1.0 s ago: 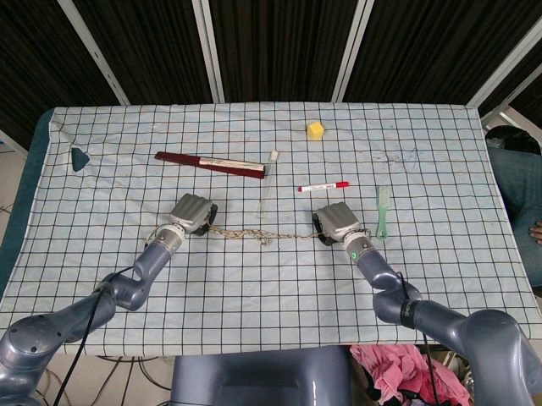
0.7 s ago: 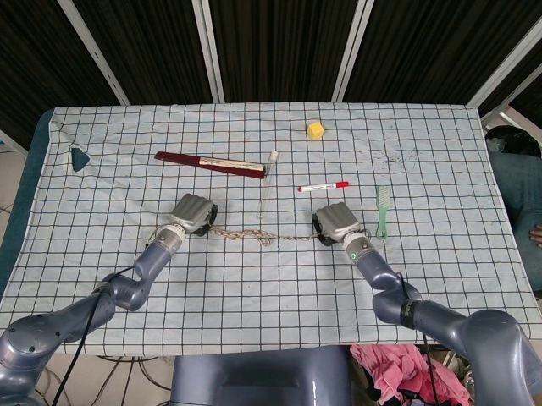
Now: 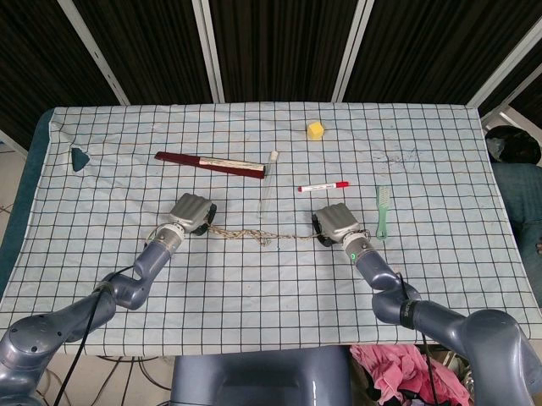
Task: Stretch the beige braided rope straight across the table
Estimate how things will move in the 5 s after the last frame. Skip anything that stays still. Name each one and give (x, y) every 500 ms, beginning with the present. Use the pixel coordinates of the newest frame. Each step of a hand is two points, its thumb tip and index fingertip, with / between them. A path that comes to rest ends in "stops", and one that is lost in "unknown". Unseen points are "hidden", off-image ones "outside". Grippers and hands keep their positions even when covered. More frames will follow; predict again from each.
beige braided rope: (258, 235) (258, 235) (258, 217) (275, 209) (291, 210) (300, 212) (301, 223) (300, 229) stops
left robot hand: (207, 226)/(209, 222) (207, 225)/(209, 222) (203, 212)/(205, 209) (178, 203)/(180, 200) (163, 201)/(164, 198) (158, 205)/(160, 202) (159, 212)/(162, 201) (164, 214)/(173, 182) (135, 240)/(141, 193) (83, 284)/(79, 230) (52, 310)/(42, 253)
right robot hand: (319, 236)/(319, 232) (319, 234)/(319, 231) (335, 221)/(335, 217) (395, 216)/(395, 212) (431, 219)/(432, 214) (447, 222)/(448, 218) (450, 235)/(449, 210) (455, 231)/(458, 182) (455, 246)/(461, 190) (446, 284)/(453, 227) (441, 306)/(449, 249)

